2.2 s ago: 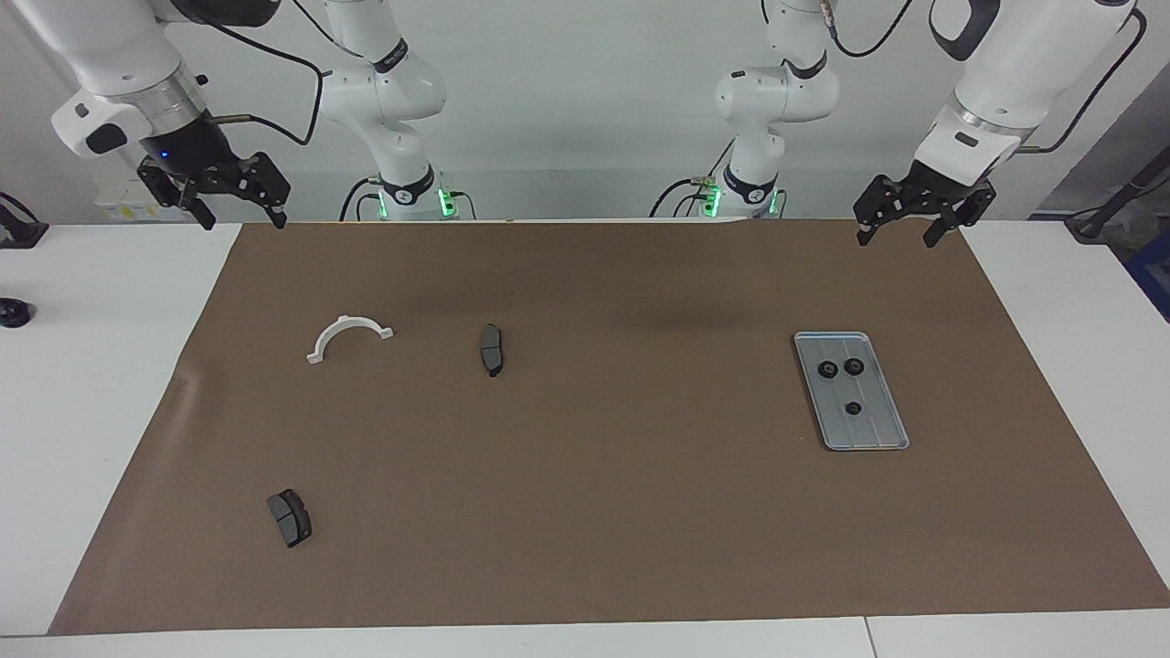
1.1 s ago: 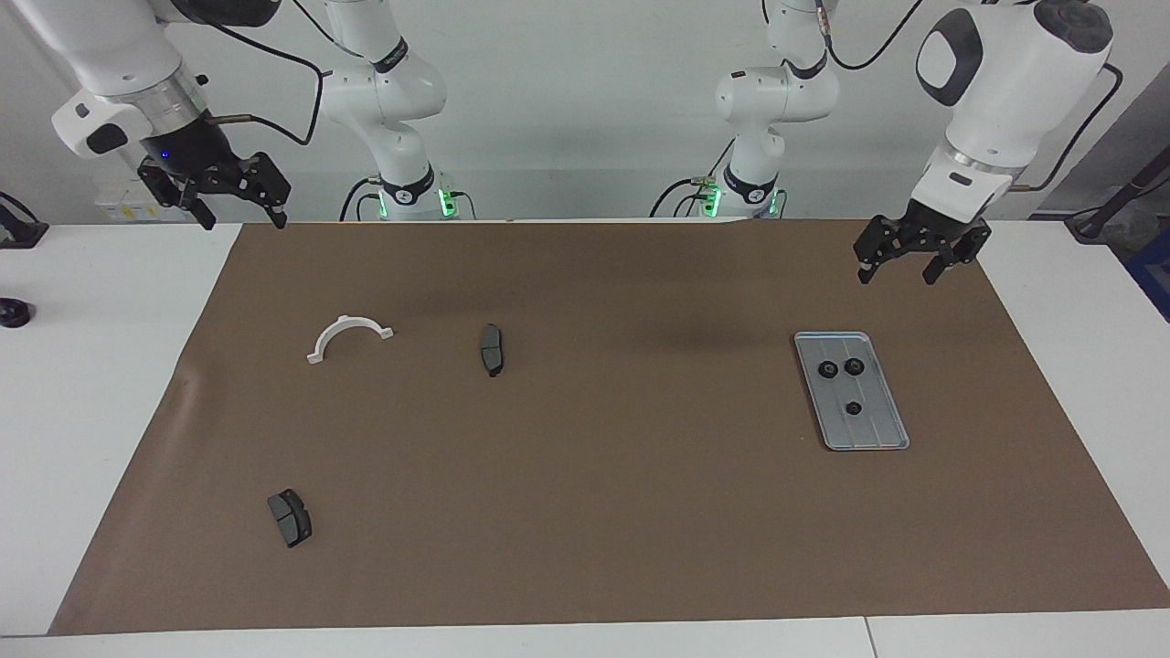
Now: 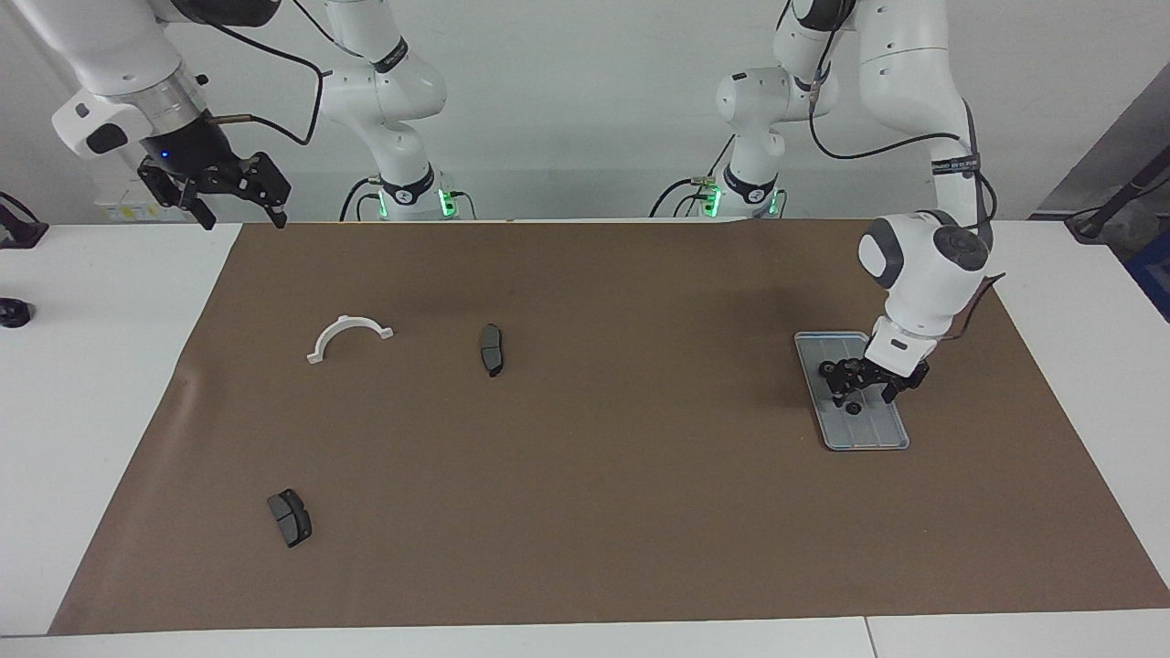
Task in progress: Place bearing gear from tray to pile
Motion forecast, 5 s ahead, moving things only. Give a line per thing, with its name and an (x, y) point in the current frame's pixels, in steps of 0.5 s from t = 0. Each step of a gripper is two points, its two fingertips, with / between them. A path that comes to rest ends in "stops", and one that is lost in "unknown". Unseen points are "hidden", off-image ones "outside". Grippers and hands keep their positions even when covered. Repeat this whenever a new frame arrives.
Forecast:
small black bearing gear: (854, 408) (854, 408) (854, 408) (783, 393) (660, 375) (602, 387) (596, 400) stops
robot's left gripper: (841, 408)/(881, 405) (846, 410)/(866, 408) (852, 411)/(864, 410) (817, 388)/(830, 387) (638, 377)/(650, 375) (586, 398)/(599, 396) (603, 404)/(648, 392) (785, 387)/(822, 361) (828, 385)/(859, 362) (819, 378)/(839, 363) (823, 380)/(842, 364)
robot's right gripper: (212, 224)/(278, 223) (212, 224)/(278, 223) (212, 224)/(278, 223) (212, 224)/(278, 223) (212, 224)/(278, 223) (210, 219)/(276, 218) (206, 215)/(273, 213) (215, 219)/(280, 220) (292, 287)/(356, 282) (410, 369)/(470, 360) (525, 399)/(581, 395)

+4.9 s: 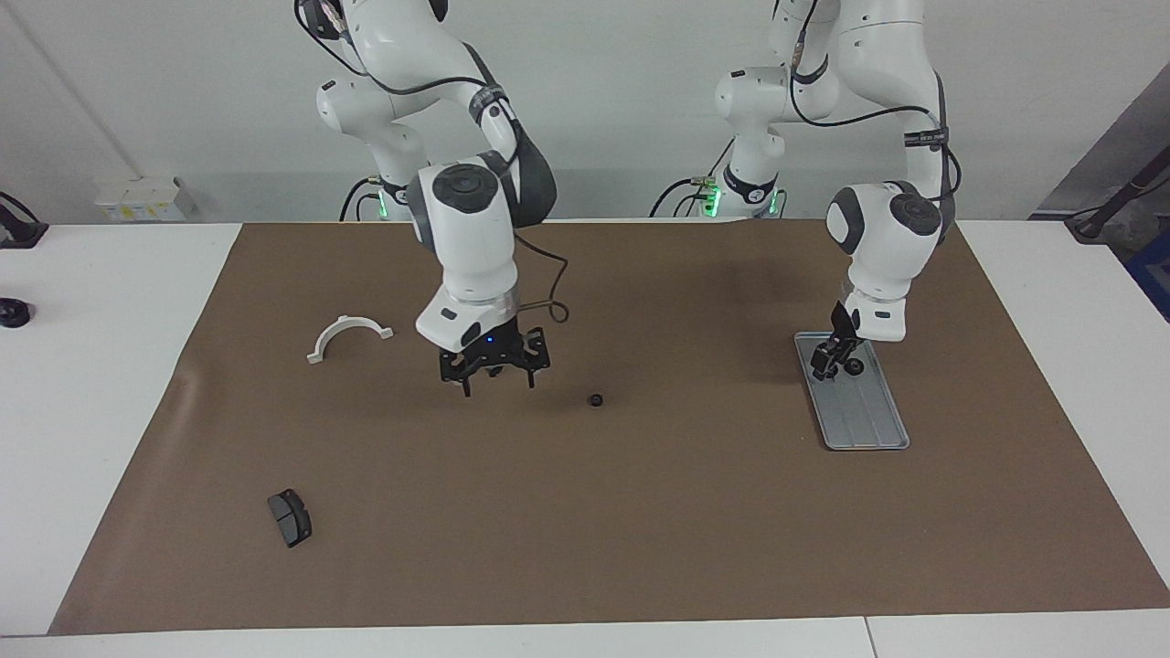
small black bearing gear: (596, 400) (596, 400) (596, 400) (596, 400) (596, 400) (596, 400) (598, 400) (601, 397) (586, 403) (496, 447) (362, 472)
large black bearing gear: (828, 369) (828, 369) (829, 370) (845, 374) (844, 373) (836, 373) (833, 375) (830, 375) (806, 375) (689, 376) (585, 408)
robot's left gripper: (822, 379)/(841, 363) (822, 383)/(840, 368) (828, 383)/(838, 375) (850, 383)/(862, 374) (843, 381)/(856, 372) (838, 381)/(851, 372) (834, 381)/(847, 373) (830, 382)/(844, 374) (803, 382)/(817, 375) (688, 383)/(705, 379) (579, 417)/(596, 413)
robot's right gripper: (498, 397)/(555, 392) (574, 408)/(625, 407) (578, 407)/(625, 406) (584, 410)/(608, 410) (590, 408)/(607, 409) (587, 407)/(603, 408) (592, 401)/(609, 402) (597, 396)/(609, 397) (583, 405)/(596, 406) (491, 445)/(505, 447) (352, 471)/(366, 473)

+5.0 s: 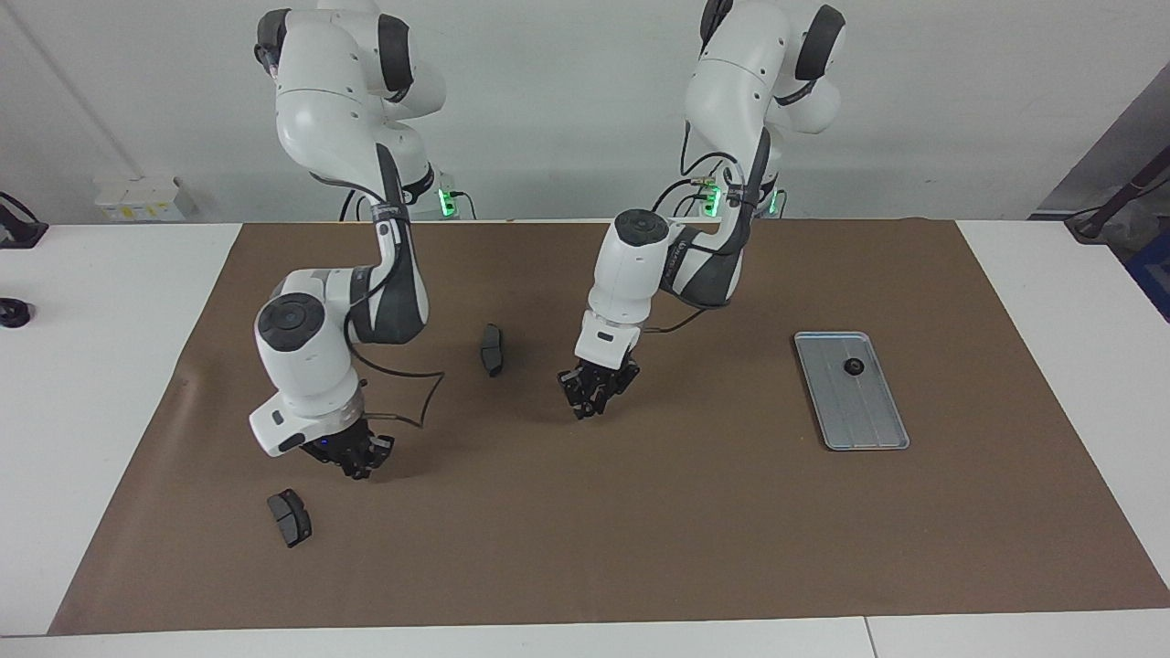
small black bearing gear: (356, 473) (318, 468) stops
large black bearing gear: (581, 409) (580, 417) (582, 417) (583, 417) (583, 417) (583, 417) (582, 417) (571, 420) (556, 429) (500, 453) (441, 471)
large black bearing gear: (854, 366) (854, 366) (854, 366) (854, 366) (854, 366) (854, 366) (854, 366) (853, 366) (849, 370) (853, 368) (799, 367)
robot's left gripper: (579, 418)/(595, 414) (576, 426)/(592, 421) (568, 423)/(600, 413) (682, 404)/(719, 379) (850, 379)/(890, 358) (841, 376)/(878, 359) (842, 377)/(870, 364) (848, 377)/(874, 365) (854, 379)/(867, 373) (852, 375)/(867, 369) (717, 376)/(732, 371)
robot's right gripper: (349, 471)/(363, 472) (302, 463)/(322, 466) (296, 459)/(350, 467) (404, 458)/(459, 462) (529, 420)/(581, 420) (548, 412)/(597, 411) (555, 416)/(586, 415) (563, 416)/(581, 416) (554, 421)/(572, 420) (470, 456)/(490, 456) (386, 476)/(406, 475)

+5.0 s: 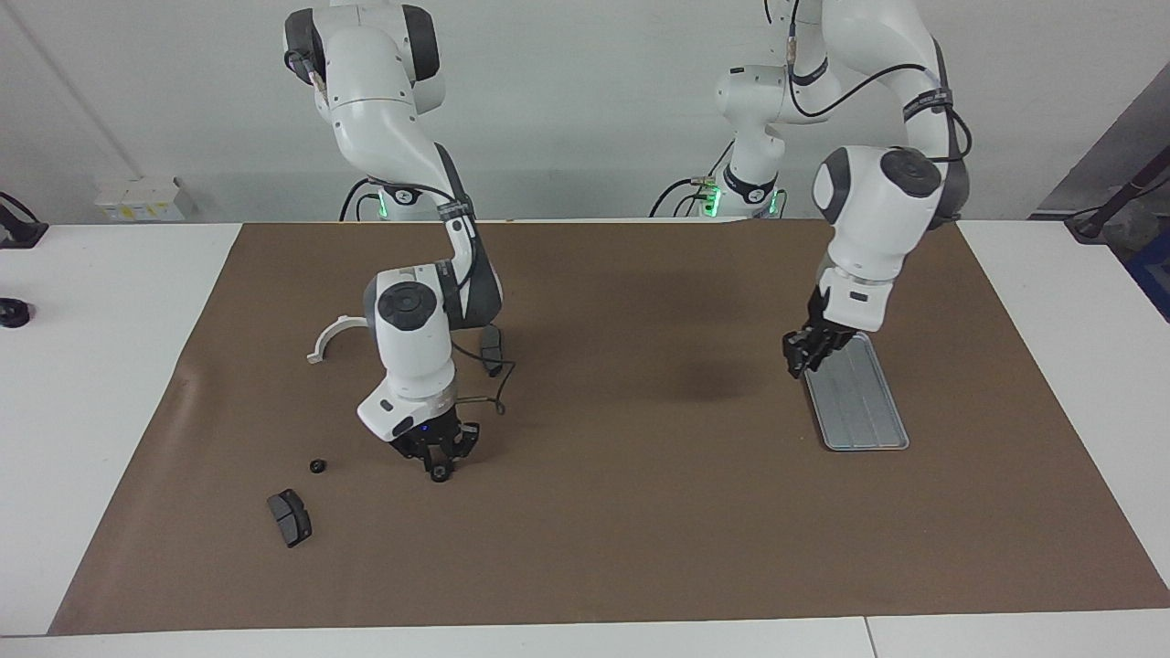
large black bearing gear: (439, 472) (373, 486) stops
large black bearing gear: (797, 367) (587, 393) (586, 413) (592, 420) (592, 420) (592, 420) (592, 420) (591, 420) (590, 420) (552, 432) (466, 435)
robot's left gripper: (711, 376)/(727, 371) (587, 401)/(604, 397) (577, 422)/(605, 414) (601, 422)/(644, 406) (742, 395)/(786, 377) (791, 375)/(841, 364) (816, 340)/(873, 343) stops
robot's right gripper: (382, 476)/(403, 476) (360, 481)/(383, 480) (355, 480)/(407, 477) (415, 470)/(466, 468) (525, 438)/(576, 431) (559, 424)/(607, 414) (571, 419)/(610, 410) (578, 420)/(599, 415) (579, 420)/(597, 416) (541, 430)/(559, 428) (415, 432)/(436, 430)

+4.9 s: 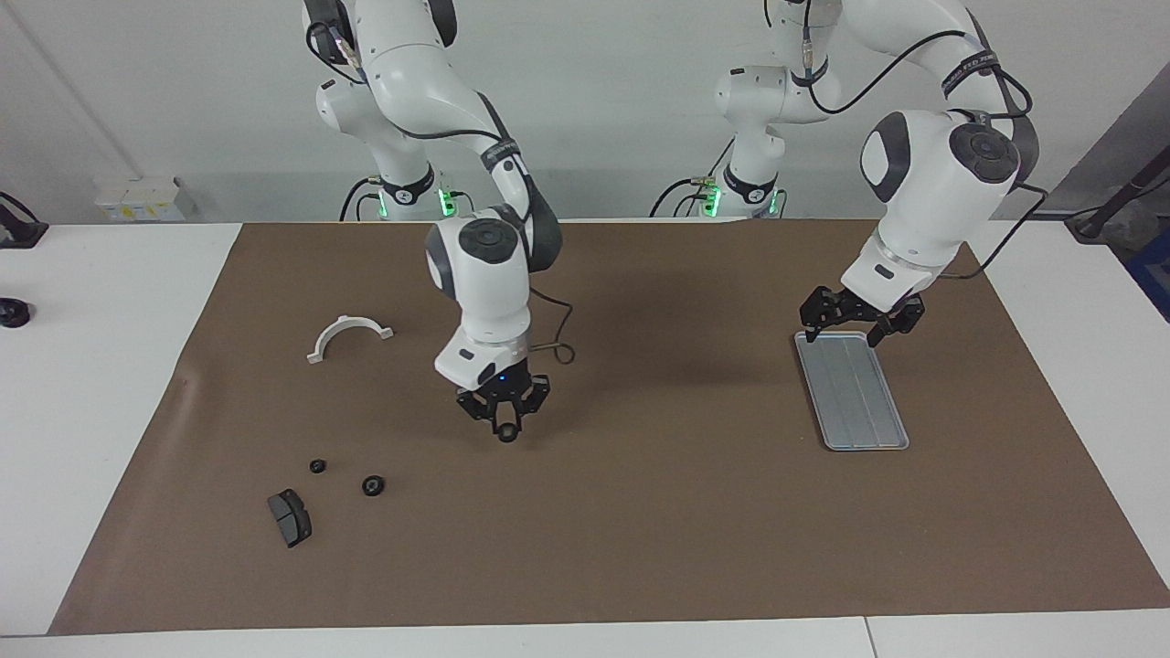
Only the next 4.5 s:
large black bearing gear: (506, 433) (342, 442) (351, 431) (372, 419) stops
robot's left gripper: (812, 339)/(870, 343) (811, 339)/(869, 343) (810, 339)/(867, 343) (810, 339)/(867, 343) (822, 308)/(882, 313) (832, 264)/(892, 268) stops
robot's right gripper: (447, 429)/(467, 427) (331, 438)/(352, 436) (342, 420)/(362, 419) (354, 409)/(396, 408) (330, 373)/(388, 372) (284, 313)/(347, 314) (264, 291)/(326, 294) (259, 287)/(322, 290) (232, 257)/(297, 262) (223, 229)/(290, 234)

